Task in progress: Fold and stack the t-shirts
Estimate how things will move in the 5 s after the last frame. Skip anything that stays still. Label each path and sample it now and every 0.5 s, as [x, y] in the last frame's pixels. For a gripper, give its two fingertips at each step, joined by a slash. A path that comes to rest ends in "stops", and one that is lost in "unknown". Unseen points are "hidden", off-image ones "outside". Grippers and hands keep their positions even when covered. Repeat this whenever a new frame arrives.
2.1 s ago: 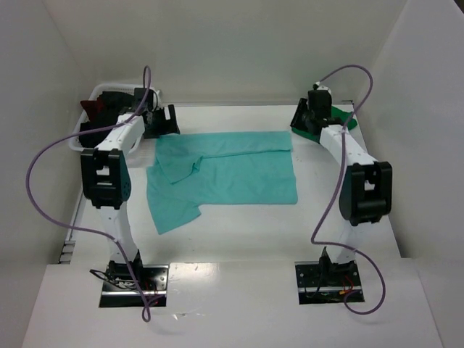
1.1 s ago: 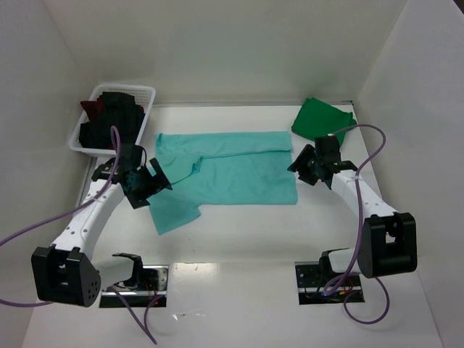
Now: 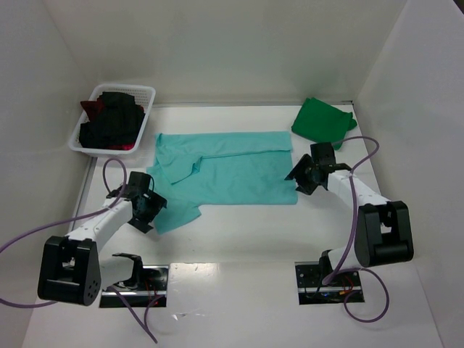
teal t-shirt: [218, 173] [218, 173] [218, 173] [218, 173] [218, 173] [218, 173] [220, 172] [222, 175] [224, 170] [225, 165] [226, 163]
robot's left gripper: [151, 226]/[163, 208] [156, 219]/[159, 215] [159, 216]/[159, 216] [158, 215]/[158, 215] [158, 212]/[158, 212] [158, 209]/[158, 209] [158, 201]/[158, 201] [159, 200]/[159, 200] [161, 183]/[161, 183] [161, 167]/[161, 167] [161, 157]/[161, 157]
robot's right gripper: [286, 179]/[296, 188] [287, 183]/[296, 193] [288, 185]/[298, 197] [289, 195]/[298, 205] [290, 201]/[294, 206] [293, 200]/[294, 201] [297, 202]/[297, 202] [299, 201]/[299, 201] [294, 179]/[294, 179] [296, 164]/[296, 164] [295, 157]/[295, 157]

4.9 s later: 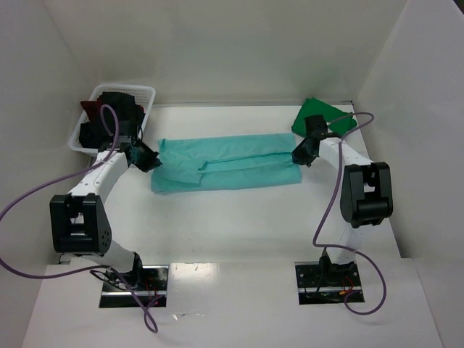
robot's left gripper: [160, 163]/[160, 163] [161, 156]/[161, 156] [163, 155]/[163, 155] [163, 155]/[163, 155] [160, 153]/[160, 153] [158, 150]/[163, 145] [156, 151]/[168, 139] [156, 159]/[168, 148] [157, 164]/[168, 155] stops
robot's right gripper: [295, 161]/[295, 161] [295, 155]/[295, 155] [294, 159]/[294, 159] [295, 155]/[295, 155] [295, 151]/[295, 151] [292, 144]/[295, 146] [284, 131]/[292, 138] [218, 138]/[227, 142] [207, 151]/[215, 155] [195, 160]/[204, 163] [194, 161]/[200, 164]

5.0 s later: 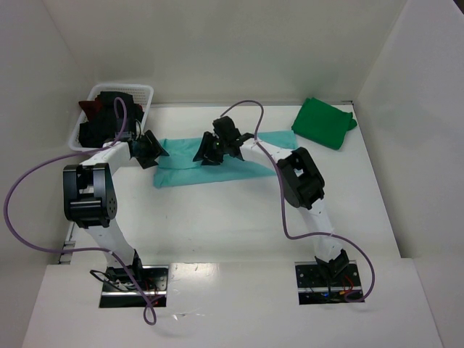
robot's left gripper: [157, 163]/[168, 155] [157, 164]/[166, 157] [157, 167]/[164, 162] [154, 169]/[161, 164] [155, 161]/[163, 156] [175, 165]/[183, 160] [175, 169]/[184, 164] [175, 169]/[182, 166] [174, 166]/[181, 161] [171, 168]/[183, 159] [178, 176]/[186, 168]
robot's right gripper: [194, 161]/[201, 164] [193, 162]/[200, 165] [196, 164]/[197, 164] [195, 162]/[195, 162] [192, 156]/[192, 156] [201, 166]/[205, 168] [198, 166]/[204, 167] [197, 164]/[197, 164] [194, 155]/[194, 155] [209, 149]/[211, 150] [229, 147]/[231, 148]

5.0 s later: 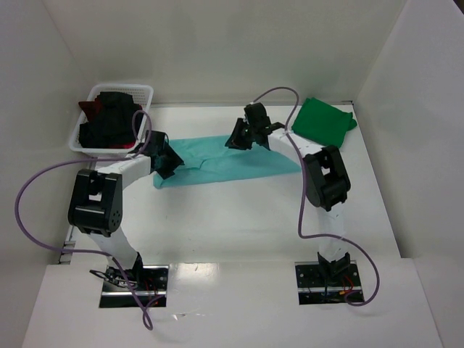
robot's left gripper: [174, 172]/[183, 164] [180, 173]/[186, 165] [178, 169]/[182, 164] [178, 167]/[182, 161] [181, 164]/[181, 164] [180, 158]/[180, 158] [180, 143]/[180, 143] [176, 140]/[184, 128] [168, 130]/[180, 115] [174, 161]/[183, 150] [178, 159]/[183, 153]
robot's right gripper: [226, 145]/[228, 147] [236, 146]/[239, 147] [238, 146]/[241, 147] [240, 146]/[244, 148] [241, 146]/[244, 148] [246, 145]/[249, 147] [251, 144]/[254, 146] [254, 144]/[258, 146] [255, 144]/[259, 146] [256, 144]/[262, 147] [268, 142]/[273, 146]

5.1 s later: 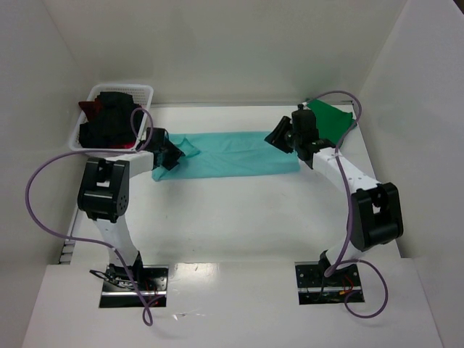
robot's left gripper: [177, 162]/[183, 154] [180, 149]/[183, 146] [180, 144]/[181, 142] [182, 138]/[183, 136] [173, 131]/[182, 119] [175, 131]/[177, 130] [186, 144]/[187, 144] [190, 142]/[192, 140] [187, 139]/[201, 128] [175, 130]/[190, 117] [171, 143]/[187, 130]
robot's right gripper: [266, 139]/[271, 142] [271, 143]/[277, 147] [276, 146]/[281, 150] [278, 144]/[284, 148] [282, 144]/[288, 148] [288, 146]/[295, 151] [290, 145]/[298, 151] [292, 145]/[299, 151] [281, 132]/[300, 141] [271, 144]/[290, 136] [270, 156]/[286, 143]

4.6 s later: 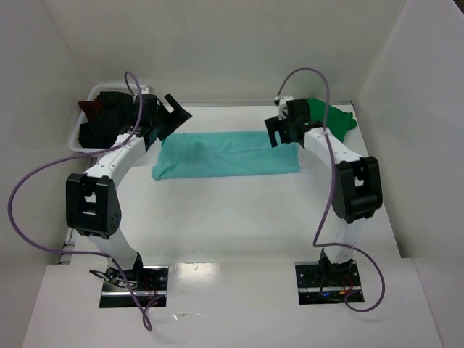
teal t-shirt: [226, 154] [226, 154] [221, 157] [206, 166] [201, 185] [201, 195] [209, 196] [225, 193] [235, 188] stops
robot's left gripper: [175, 129]/[190, 116] [171, 143]/[187, 130] [169, 146]/[185, 133] [166, 148]/[182, 136] [154, 161]/[171, 147] [152, 173]/[169, 160] [171, 165]/[189, 155] [202, 152]/[221, 146] [222, 141]/[241, 138] [214, 132]/[234, 130] [180, 95]/[209, 93]
robot's right gripper: [272, 141]/[292, 134] [270, 156]/[286, 143] [264, 157]/[278, 142] [239, 178]/[249, 160] [225, 215]/[237, 198] [226, 228]/[240, 213] [221, 229]/[236, 213] [226, 213]/[244, 200] [247, 173]/[270, 166] [250, 158]/[274, 153] [250, 130]/[273, 129]

